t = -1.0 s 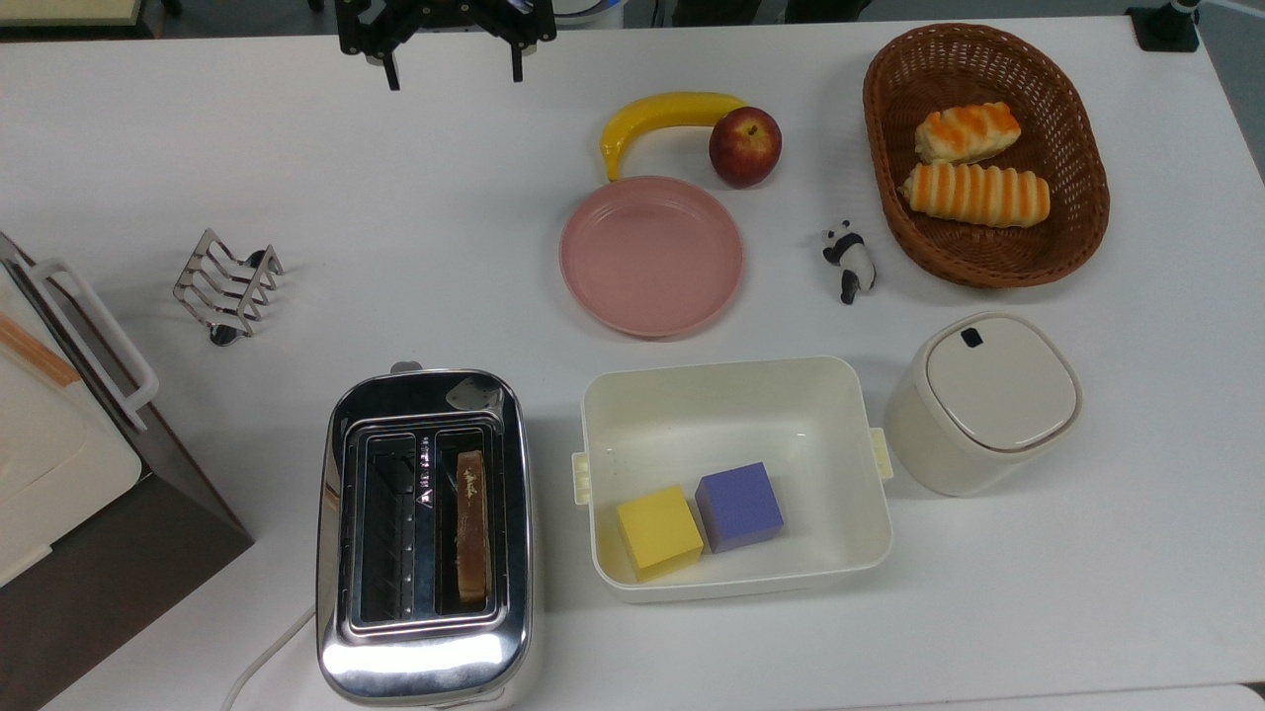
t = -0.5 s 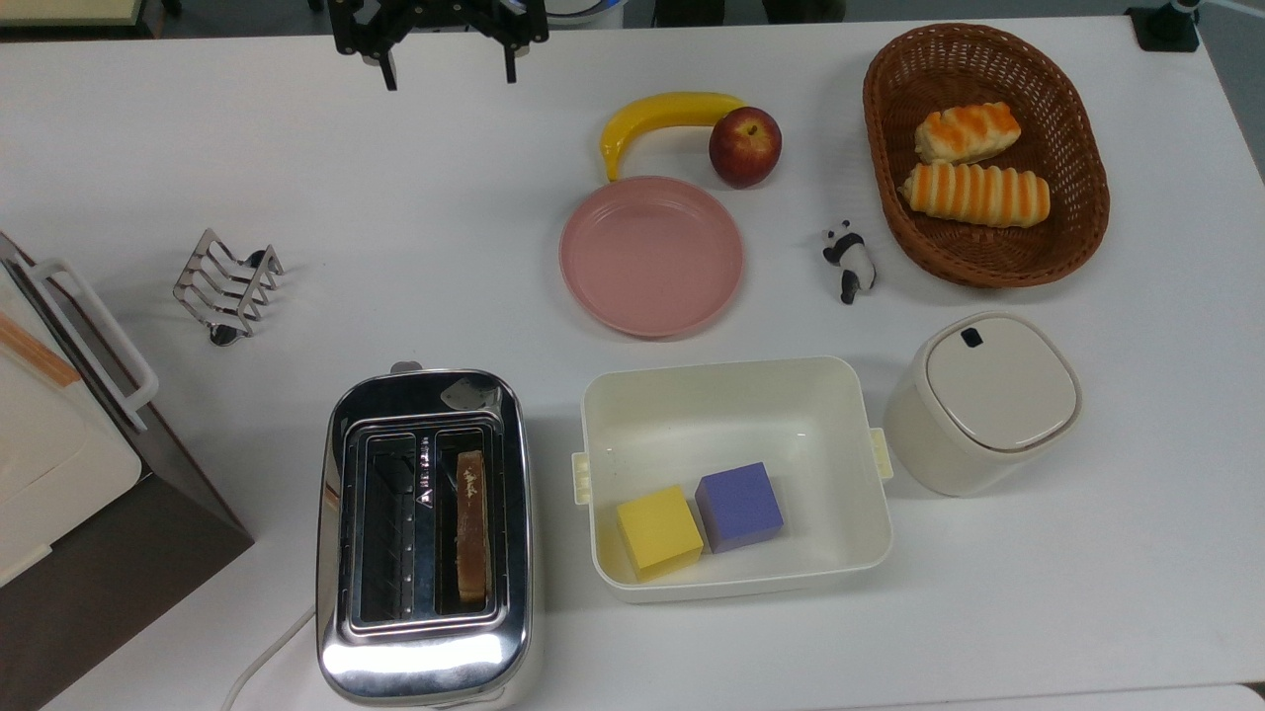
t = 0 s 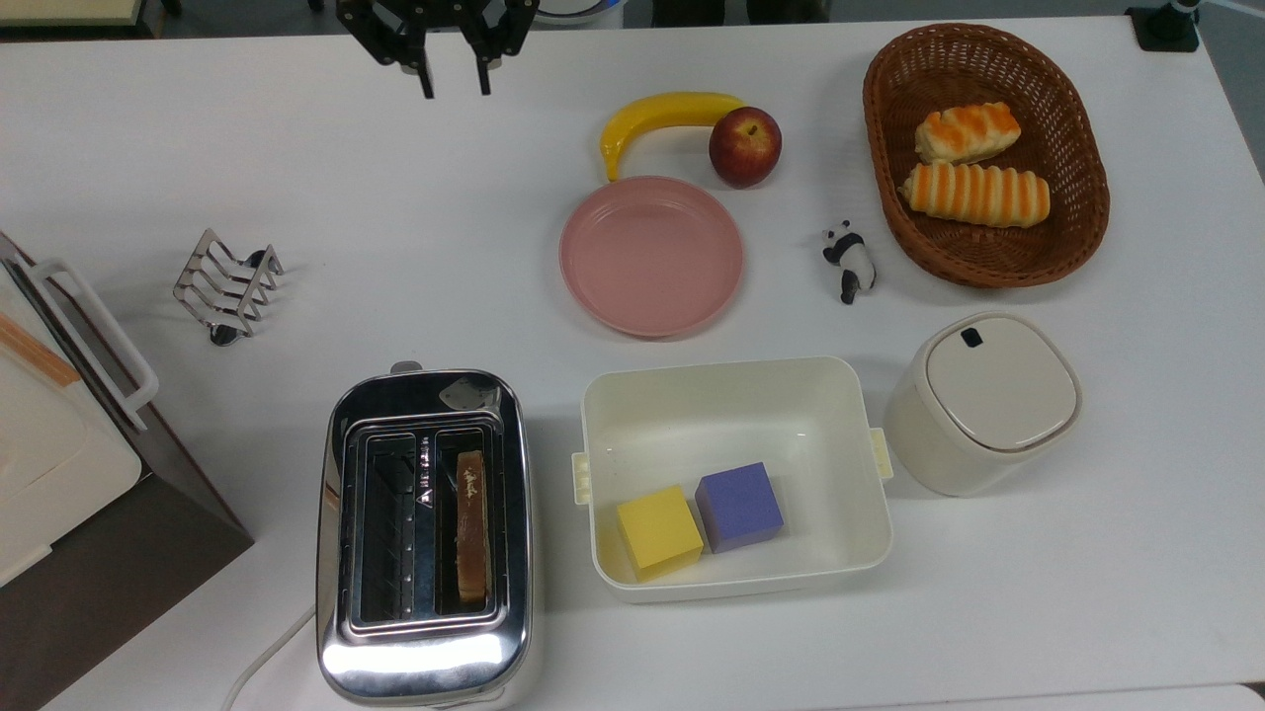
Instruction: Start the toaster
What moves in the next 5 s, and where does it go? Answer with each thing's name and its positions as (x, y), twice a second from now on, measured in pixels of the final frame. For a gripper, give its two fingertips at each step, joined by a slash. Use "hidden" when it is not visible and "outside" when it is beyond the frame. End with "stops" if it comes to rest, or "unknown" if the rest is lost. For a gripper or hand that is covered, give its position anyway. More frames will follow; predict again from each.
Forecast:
gripper: (435, 93)/(484, 90) (459, 102)/(460, 102) (430, 211)/(431, 211) (407, 301)/(408, 301) (419, 368)/(419, 368) (423, 386)/(424, 386) (423, 401)/(424, 401) (419, 402)/(420, 402) (388, 397)/(389, 397) (419, 323)/(420, 323) (485, 204)/(486, 204)

